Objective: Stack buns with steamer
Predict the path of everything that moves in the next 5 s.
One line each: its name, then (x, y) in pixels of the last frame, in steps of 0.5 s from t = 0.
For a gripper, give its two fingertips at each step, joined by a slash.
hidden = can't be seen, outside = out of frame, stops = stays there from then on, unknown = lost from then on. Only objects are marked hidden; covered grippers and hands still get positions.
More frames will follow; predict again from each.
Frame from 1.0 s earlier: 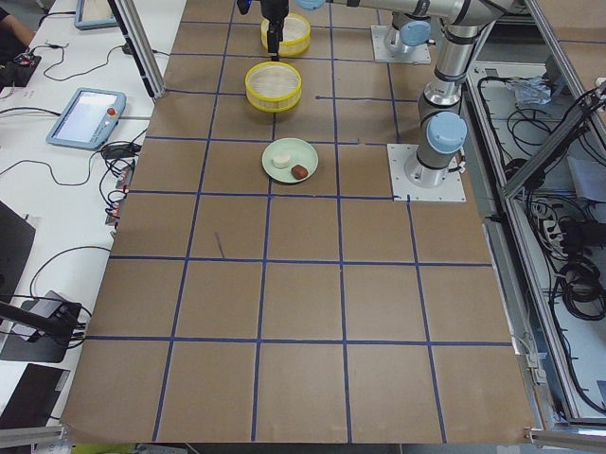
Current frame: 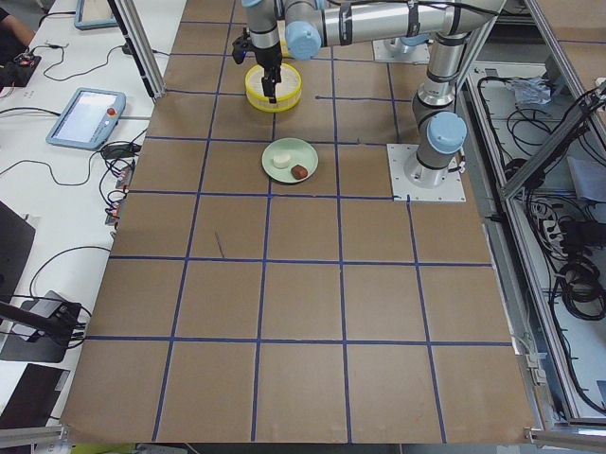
white bun: (281, 160) (281, 160) (281, 160) (276, 145) (271, 129) hidden hidden hidden hidden hidden hidden
yellow steamer tray: (285, 34) (285, 34) (285, 34) (285, 34) (285, 34) hidden hidden hidden hidden (258, 36) (264, 61)
left gripper: (273, 103)/(272, 96) (274, 147)/(273, 142) (280, 167)/(280, 154) (275, 152)/(278, 141) (269, 129)/(273, 121) (272, 107)/(274, 98) (274, 85)/(274, 75) (272, 103)/(277, 92) (269, 127)/(280, 114) (272, 152)/(287, 137) (282, 174)/(298, 159)
right gripper: outside outside outside outside (282, 14)/(282, 9) outside outside outside outside (266, 22)/(266, 18) (273, 47)/(273, 42)

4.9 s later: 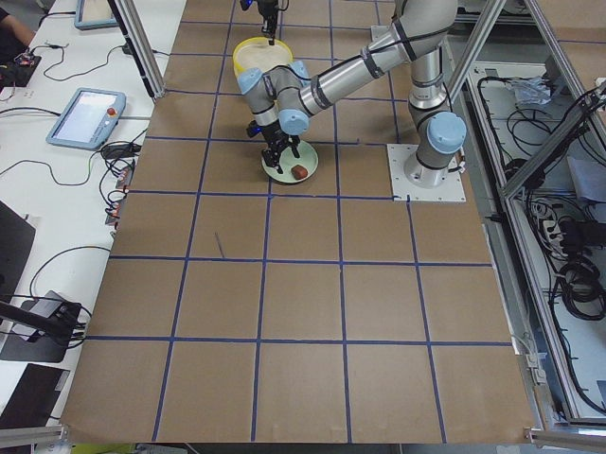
brown bun: (299, 172) (299, 172) (294, 160) (279, 124) (267, 90) (272, 76) (265, 61) stops
yellow steamer tray: (262, 60) (267, 65) (270, 69) stops
left gripper: (280, 173)/(297, 157) (288, 175)/(300, 163) (288, 164)/(296, 155) (275, 128)/(282, 119) (264, 94)/(269, 86) (270, 78)/(274, 70) (266, 58)/(268, 52) (270, 59)/(270, 53) (274, 62)/(274, 56) (278, 64)/(277, 59) (278, 66)/(277, 60)

